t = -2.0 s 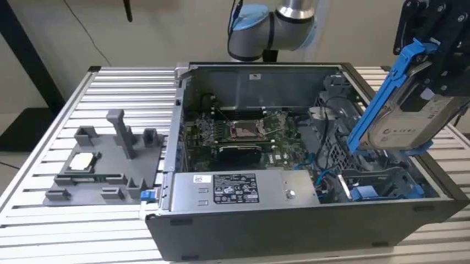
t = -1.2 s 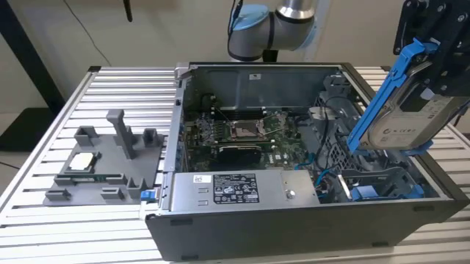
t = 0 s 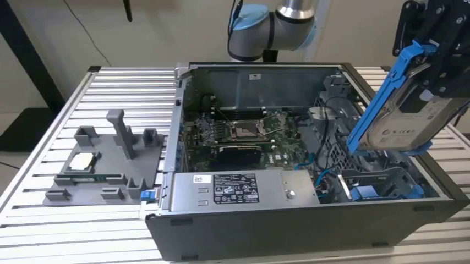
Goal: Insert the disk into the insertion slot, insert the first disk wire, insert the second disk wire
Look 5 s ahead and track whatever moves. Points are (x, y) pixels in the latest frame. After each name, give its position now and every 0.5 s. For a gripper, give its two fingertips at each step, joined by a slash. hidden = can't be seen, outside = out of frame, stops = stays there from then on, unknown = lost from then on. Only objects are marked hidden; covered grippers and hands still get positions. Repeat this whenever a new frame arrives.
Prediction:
hard disk in blue caddy: (416, 106) (414, 110) (411, 115) (409, 118) (406, 122) (404, 127) (401, 133) (398, 138) (395, 143) (393, 146) (392, 149)
gripper: (395, 100)/(406, 112) (393, 105)/(404, 117) (394, 109)/(404, 121) (393, 112)/(404, 123) (392, 117)/(402, 128) (392, 121)/(402, 133) (391, 126)/(401, 139) (389, 132)/(399, 144) (387, 136)/(397, 148) (386, 140)/(395, 152) (384, 144)/(393, 156)

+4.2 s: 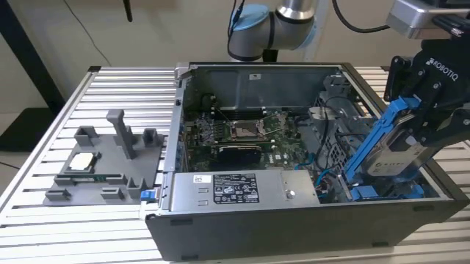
hard disk in blue caddy: (394, 144) (393, 147) (391, 150) (389, 153) (388, 155) (388, 155) (385, 162) stops
gripper: (387, 137)/(396, 150) (385, 141)/(395, 154) (383, 145)/(392, 158) (380, 149)/(389, 161) (379, 150)/(388, 163) (379, 150)/(388, 163) (378, 148)/(390, 164) (379, 147)/(390, 164) (378, 145)/(392, 165) (376, 142)/(393, 166) (377, 144)/(389, 163)

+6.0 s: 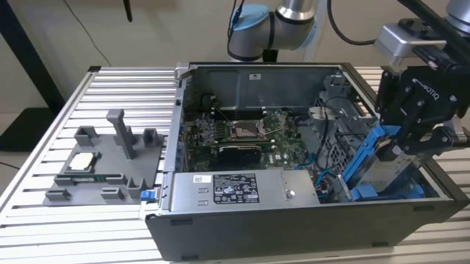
hard disk in blue caddy: (384, 162) (371, 188) (368, 194) stops
gripper: (377, 145)/(385, 157) (375, 142)/(386, 158) (376, 140)/(387, 157) (374, 138)/(384, 154) (370, 133)/(379, 148) (368, 130)/(378, 146) (369, 131)/(378, 146) (368, 133)/(377, 147) (367, 134)/(374, 144) stops

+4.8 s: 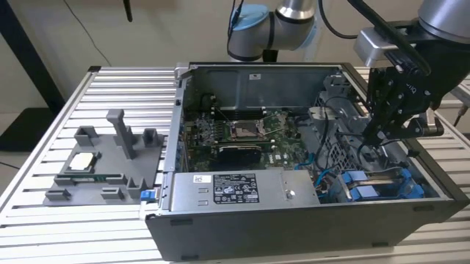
black disk cable: (357, 135) (357, 135) (357, 135) (357, 135) (358, 135) (359, 136) (361, 137) (363, 138) (365, 140) stops
gripper: (368, 135)/(374, 144) (369, 137)/(372, 142) (369, 137)/(372, 142) (370, 138)/(373, 142) (371, 138)/(374, 143) (374, 140)/(376, 144) (376, 141)/(378, 146) (379, 145)/(382, 150) (383, 149)/(386, 154) (386, 151)/(389, 156) (387, 153)/(390, 158)

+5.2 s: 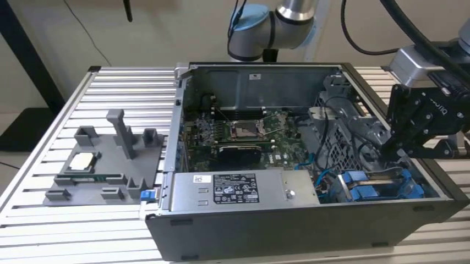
gripper: (387, 154)/(390, 159) (389, 157)/(392, 162) (392, 159)/(395, 164) (395, 160)/(398, 165) (393, 161)/(396, 166) (393, 161)/(396, 166) (394, 162)/(397, 167) (394, 163)/(397, 168) (392, 164)/(395, 169) stops

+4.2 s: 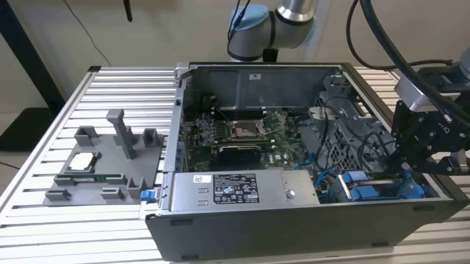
gripper: (392, 165)/(395, 170) (391, 166)/(394, 171) (390, 166)/(393, 171) (389, 168)/(392, 172) (388, 167)/(392, 174) (390, 162)/(395, 171) (393, 158)/(398, 167) (396, 153)/(402, 162) (397, 152)/(402, 161) (395, 150)/(401, 159) (394, 145)/(400, 153)

